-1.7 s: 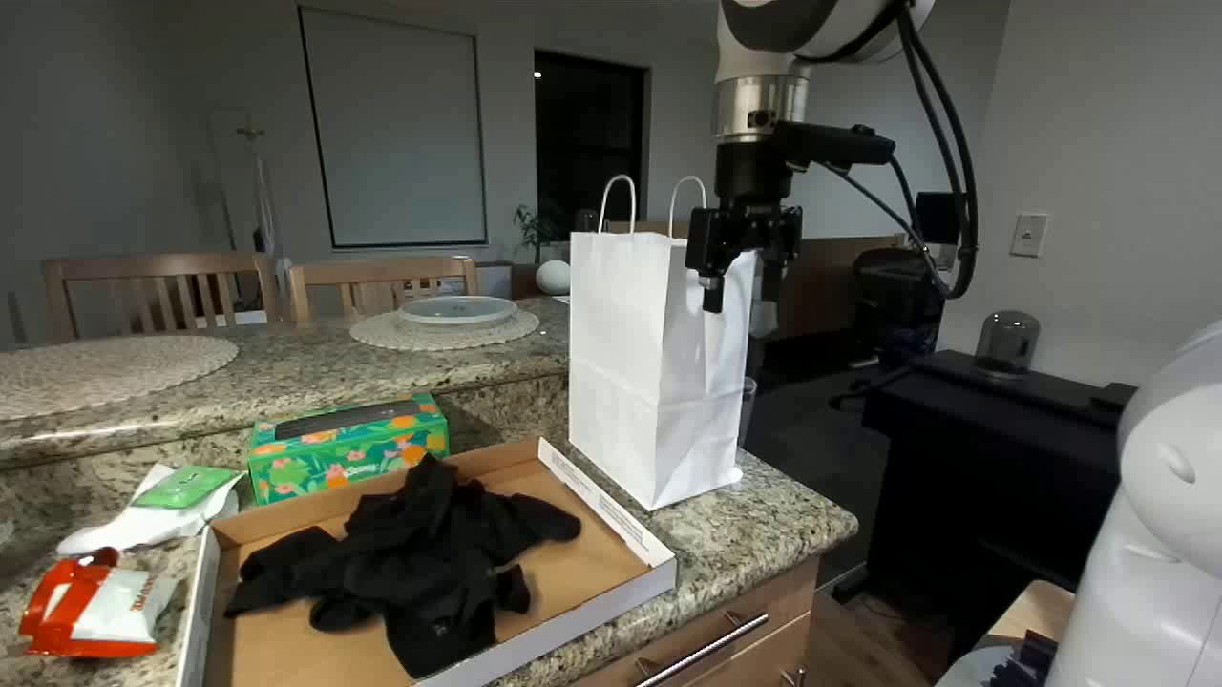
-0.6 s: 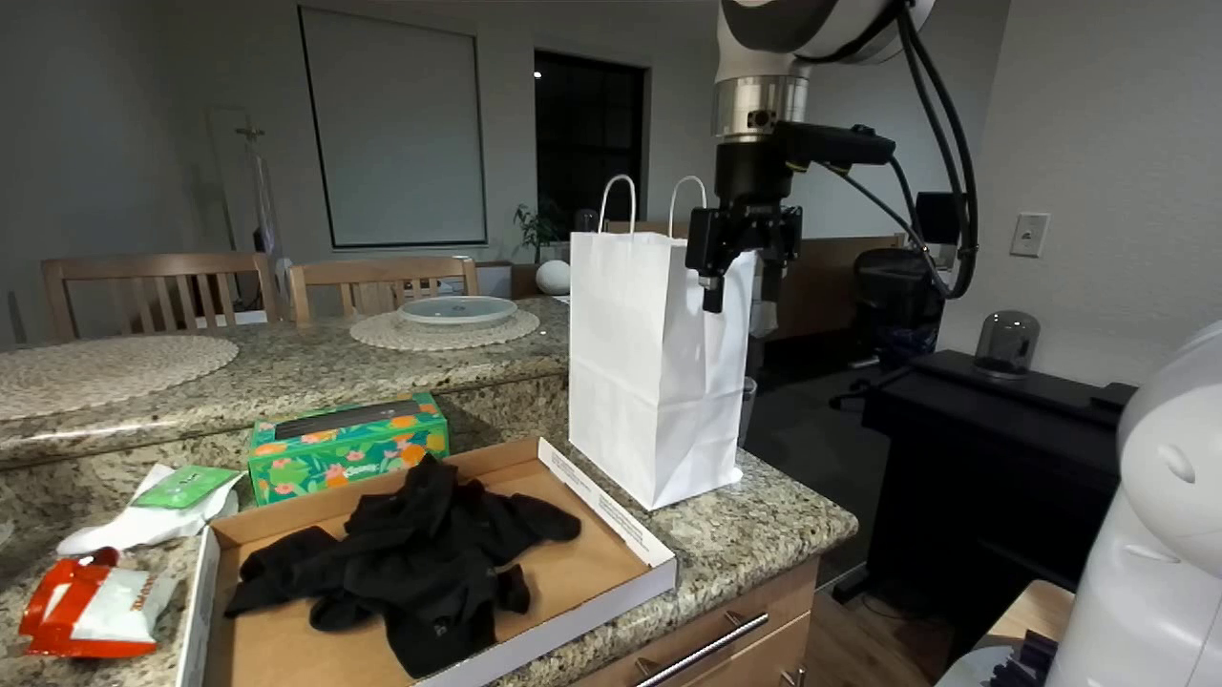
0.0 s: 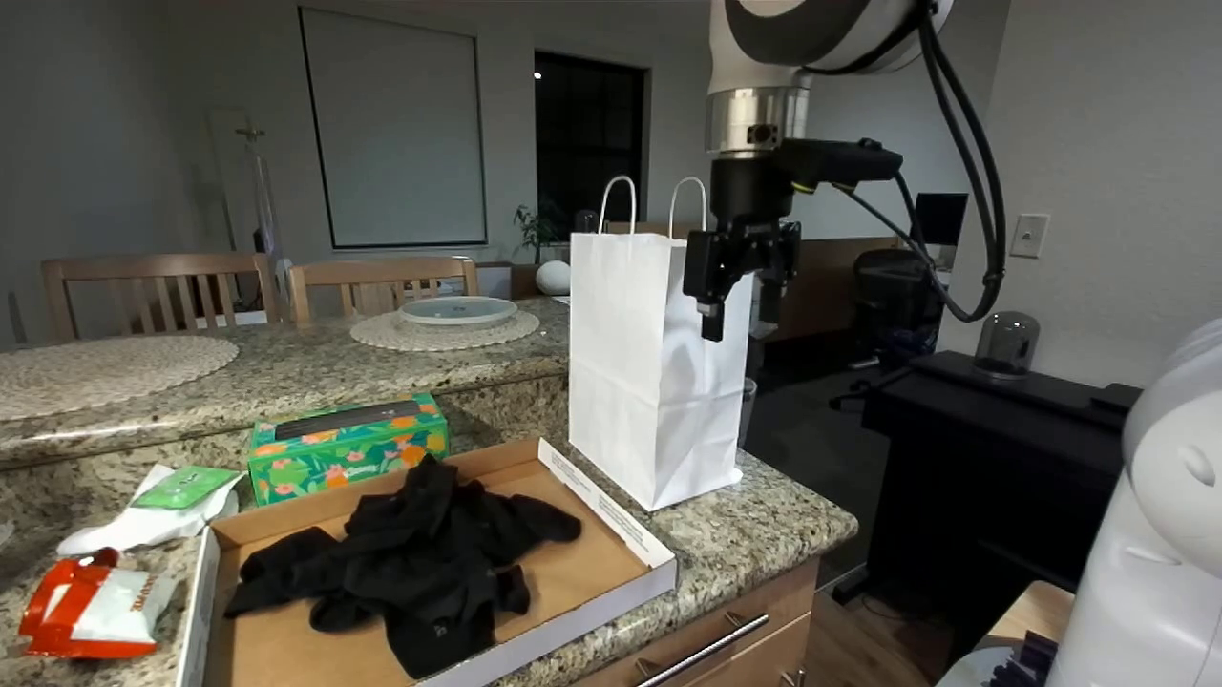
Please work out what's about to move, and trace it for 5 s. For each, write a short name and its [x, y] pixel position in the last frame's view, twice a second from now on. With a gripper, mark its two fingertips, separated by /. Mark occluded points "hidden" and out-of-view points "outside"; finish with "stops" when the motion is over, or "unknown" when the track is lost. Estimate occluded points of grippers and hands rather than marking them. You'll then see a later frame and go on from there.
bundle of black socks: [420, 584] [420, 584] [420, 584] [420, 584] [420, 584] [420, 584] [416, 587] [389, 600] [352, 605] [321, 481] [358, 231]
long black sock: [485, 529] [485, 529] [485, 529] [485, 529] [485, 529] [485, 529] [483, 530] [471, 537] [453, 544] stops
small black sock: [374, 527] [374, 527] [374, 527] [374, 527] [374, 527] [374, 527] hidden hidden hidden [334, 542] [334, 542]
black sock: [458, 515] [458, 515] [458, 515] [458, 515] [458, 515] [458, 515] [457, 518] [451, 527] [442, 539] stops
black sock: [286, 572] [286, 572] [286, 572] [286, 572] [286, 572] [286, 572] [284, 573] [268, 581] [239, 592] [224, 612] [223, 624]
shallow cardboard box: [420, 576] [420, 576] [420, 576] [420, 576] [420, 576] [420, 576] [418, 577] [405, 584] [390, 591] stops
red and white snack packet: [95, 607] [95, 607] [95, 607] [95, 607] [95, 607] [95, 607] [95, 607] [95, 607] [81, 616] [66, 625] [63, 628]
gripper: [768, 322]/[715, 339] [711, 327]/[660, 353] [538, 329]/[463, 367] [410, 351]/[308, 373] [396, 466]/[286, 503] [416, 536]/[316, 563] [430, 581]/[344, 602] [391, 594]/[348, 601] [334, 615]/[320, 617] [311, 462]/[294, 464] [364, 177]/[346, 177]

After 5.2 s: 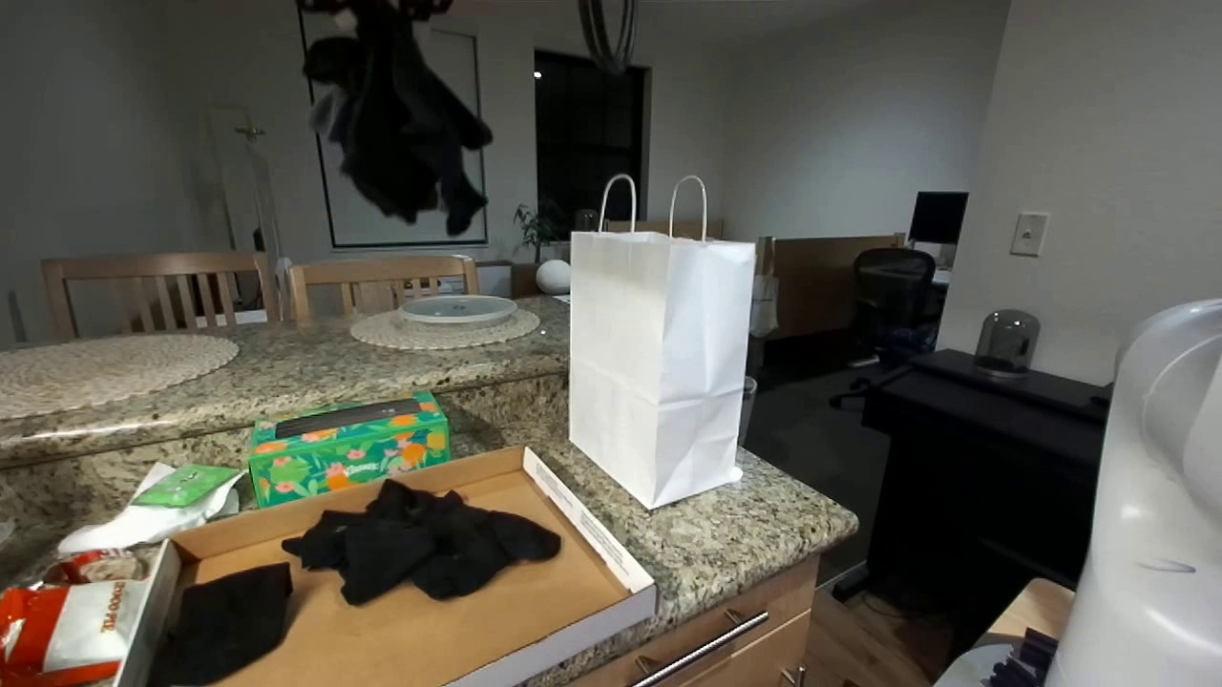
bundle of black socks: [395, 115] [511, 30] [584, 48] [648, 98] [669, 140] [660, 118] [652, 95] [644, 109] [647, 130] [652, 141] [653, 149]
gripper: [415, 74]/[398, 73] outside [606, 12]/[597, 11] [684, 53]/[677, 52] [676, 138]/[671, 137] [663, 107]/[658, 106] [666, 54]/[661, 53] [643, 92]/[638, 90] [651, 114]/[647, 111] [661, 120]/[656, 116] [665, 137]/[660, 133]

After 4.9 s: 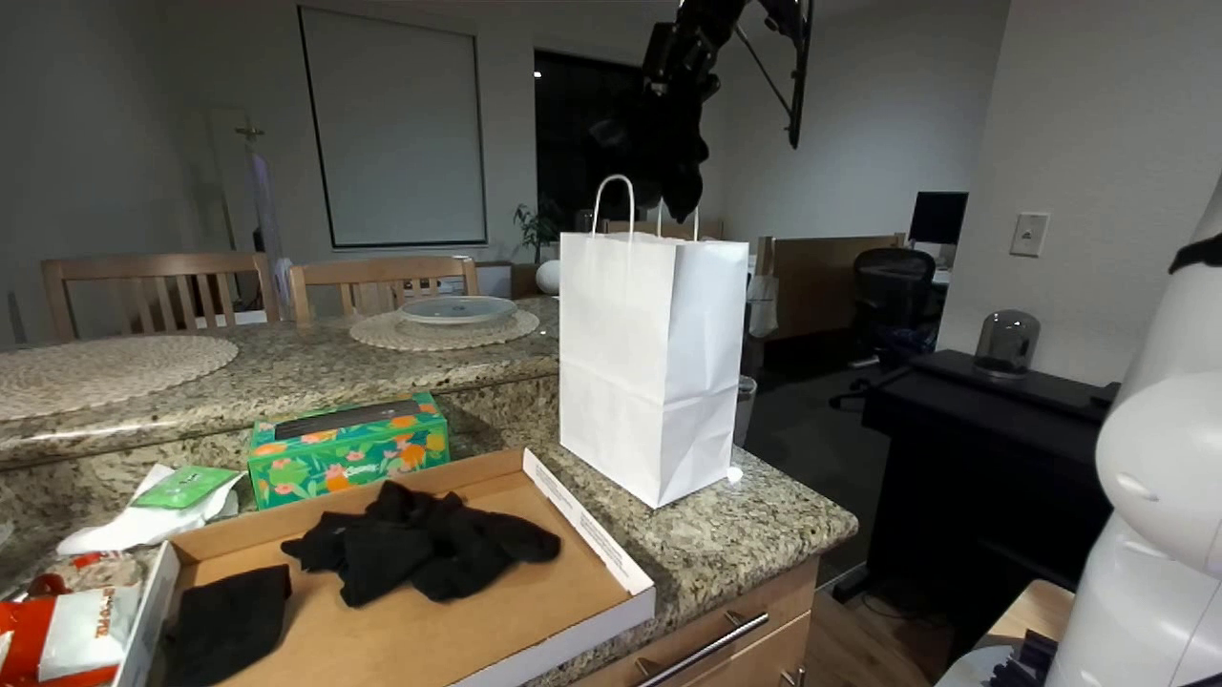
gripper: [664, 131]/[659, 127] [666, 153]/[661, 149] [666, 166]/[650, 153] [675, 156]/[640, 129] [622, 79]/[581, 55] [448, 146]/[355, 122] [405, 336]/[295, 342] [426, 401]/[320, 417] [451, 465]/[353, 489] [470, 509]/[385, 532] [431, 557]/[354, 579]

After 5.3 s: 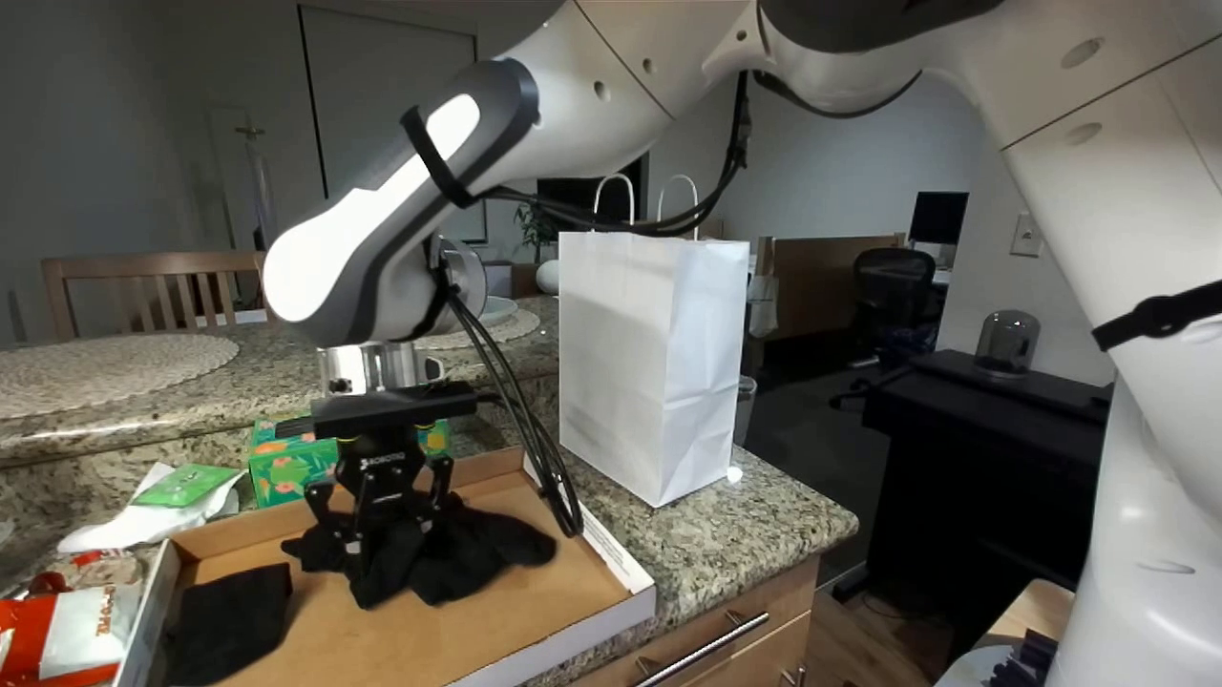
long black sock: [441, 552] [430, 560] [433, 572] [436, 584] [437, 590] [437, 590] [437, 592] [438, 596] [443, 591] [444, 563] [421, 465]
gripper: [418, 558]/[369, 573] [393, 556]/[384, 559] [380, 504]/[365, 509] [376, 324]/[365, 325] [455, 425]/[402, 440] [479, 524]/[387, 554] [463, 592]/[368, 625] [440, 616]/[375, 639] [436, 624]/[420, 630] [442, 601]/[428, 606] [426, 471]/[411, 475]

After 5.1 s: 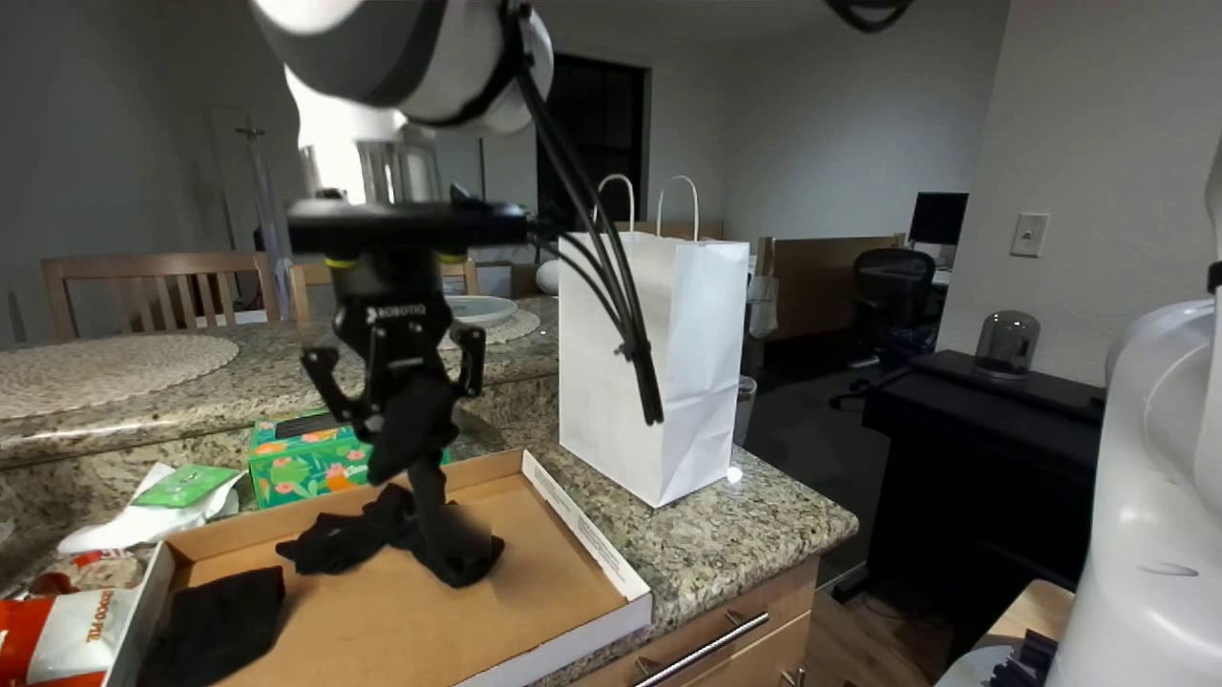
long black sock: [418, 452] [477, 254] [561, 60] [629, 44] [650, 101] [657, 166] [661, 206] hidden hidden hidden hidden
gripper: [424, 446]/[409, 450] [462, 207]/[445, 207] outside outside [669, 65]/[661, 63] [676, 120]/[669, 118] [685, 140]/[657, 133] [682, 118]/[628, 102] [546, 63]/[467, 29] [422, 216]/[309, 200] [438, 437]/[339, 445]

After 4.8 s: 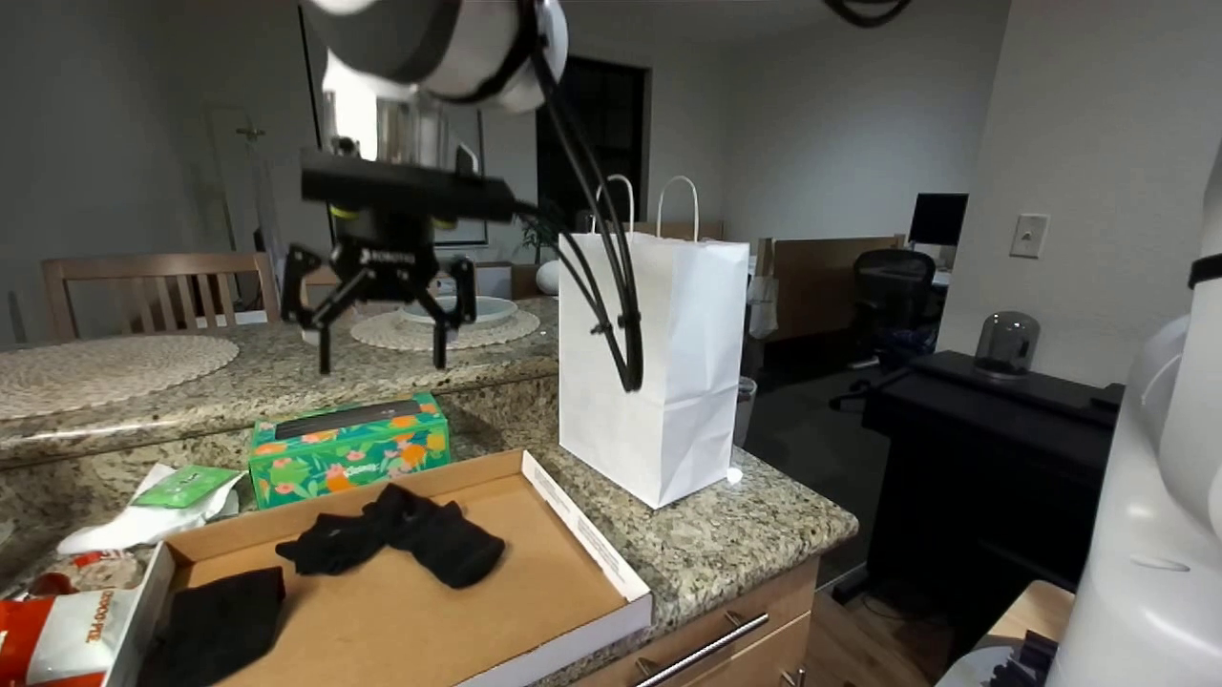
small black sock: [330, 544] [330, 544] [330, 544] [330, 544] [336, 552] [338, 555] [302, 521] [275, 330] [388, 122] [592, 88] [714, 67]
gripper: [435, 364]/[332, 368] [432, 497]/[339, 505] [399, 524]/[312, 525] [393, 538]/[313, 538] [373, 549]/[333, 552] [355, 558]/[347, 558] [317, 520]/[306, 521] [291, 331]/[277, 330] [408, 126]/[397, 123] [607, 49]/[600, 46] [776, 112]/[770, 110]

